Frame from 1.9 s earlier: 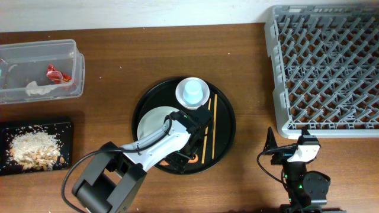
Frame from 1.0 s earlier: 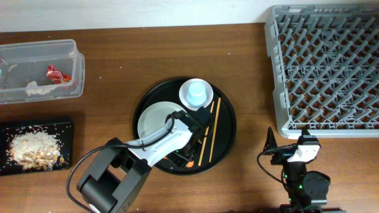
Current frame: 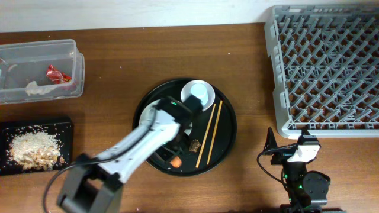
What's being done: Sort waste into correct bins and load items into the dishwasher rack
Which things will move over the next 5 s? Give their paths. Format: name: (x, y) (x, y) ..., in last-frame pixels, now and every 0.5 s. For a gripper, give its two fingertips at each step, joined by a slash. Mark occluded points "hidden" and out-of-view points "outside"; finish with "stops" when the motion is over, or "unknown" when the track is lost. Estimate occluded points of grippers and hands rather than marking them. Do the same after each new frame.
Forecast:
orange carrot: (166, 153) (95, 139) (39, 128) stops
brown food scrap: (194, 146) (194, 146) (194, 146) (194, 147) (193, 148) (192, 148) (183, 140) hidden hidden hidden hidden
pale grey plate: (166, 123) (166, 123) (166, 123) (166, 123) (166, 123) (169, 127) (161, 117) stops
robot's left gripper: (168, 160)/(174, 155) (49, 125)/(48, 116) (66, 134)/(69, 106) (160, 135)/(190, 131) (187, 133)/(206, 143) (191, 142)/(204, 148) (176, 126)/(190, 132) (181, 144)/(196, 143) (181, 141)/(194, 135) (177, 145)/(189, 138) (180, 141)/(187, 138)

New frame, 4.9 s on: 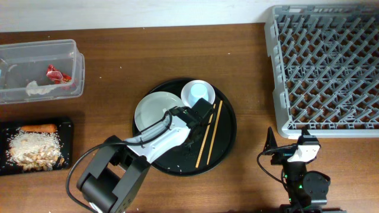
robot's left gripper: (179, 141)/(187, 137) (188, 146)/(192, 144) (160, 129)/(163, 127) (50, 135)/(51, 129) (45, 152)/(47, 137) (99, 90)/(121, 74) (60, 118)/(82, 94) (52, 126)/(73, 100) stops
robot's right gripper: (271, 128)/(301, 128) (271, 128)/(301, 128) (271, 128)/(301, 128) (271, 128)/(301, 128) (271, 128)/(301, 128) (271, 128)/(301, 128) (271, 127)/(301, 128) (244, 154)/(252, 135) (251, 98)/(276, 98) (187, 81)/(214, 75) (184, 92)/(206, 87)

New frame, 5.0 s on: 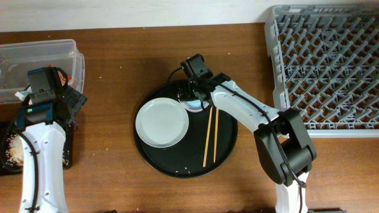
light blue cup: (194, 98) (208, 67) (371, 76) (356, 86) stops
pale pink bowl: (195, 96) (195, 96) (195, 96) (195, 96) (196, 95) (201, 90) (205, 85) (278, 65) (350, 45) (362, 56) (363, 58)
robot's right gripper: (184, 92)/(206, 87) (208, 50)/(226, 50) (374, 59)/outside (320, 26)/(342, 37) (173, 94)/(189, 89) (175, 97)/(186, 95) (193, 77)/(193, 77) (356, 10)/(356, 10) (353, 30)/(353, 30) (378, 48)/outside (233, 56)/(258, 56)

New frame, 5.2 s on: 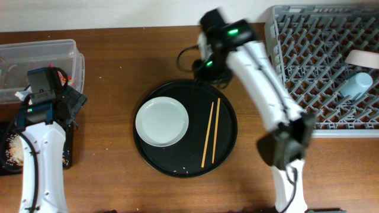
pale grey plate: (162, 121) (177, 95) (205, 47) (303, 19) (304, 33) (297, 41) stops
wooden chopstick: (216, 131) (216, 132) (216, 133) (216, 134) (216, 134) (216, 134) (216, 134) (216, 134) (229, 118) (271, 73) hidden
robot's right gripper: (197, 85)/(211, 83) (182, 115)/(191, 113) (220, 56)/(220, 56) (333, 25)/(333, 25) (336, 26)/(336, 26) (298, 36)/(309, 36) (211, 85)/(241, 83) (210, 126)/(230, 127) (215, 129)/(227, 129) (236, 99)/(236, 99) (298, 66)/(299, 66)

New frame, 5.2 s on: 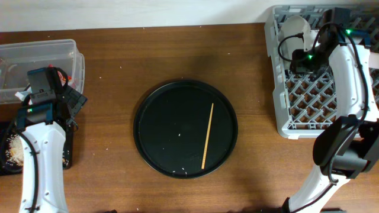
wooden chopstick: (208, 136) (208, 136) (207, 136) (207, 136) (207, 136) (208, 136) (219, 126) (274, 78) (292, 73) (288, 87) (288, 87)
robot's right gripper: (290, 69)/(303, 69) (215, 96)/(228, 97) (204, 131)/(213, 133) (220, 117)/(220, 117) (254, 81)/(264, 83) (204, 132)/(213, 134) (211, 137)/(211, 138) (298, 55)/(299, 55) (277, 67)/(305, 65) (301, 115)/(344, 117) outside/(378, 212)

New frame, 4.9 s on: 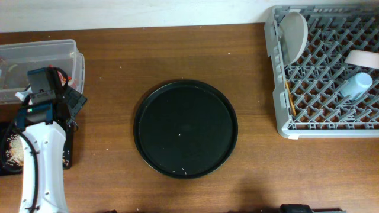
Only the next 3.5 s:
robot's left gripper: (52, 127)/(73, 100) (52, 127)/(73, 100) (52, 127)/(73, 100) (52, 127)/(73, 100) (71, 125)/(100, 107) (78, 137)/(110, 127) (82, 140)/(114, 133) (82, 140)/(114, 133)
robot's right gripper: outside (273, 129)/(309, 122) (267, 125)/(299, 121) (263, 130)/(293, 127) stops

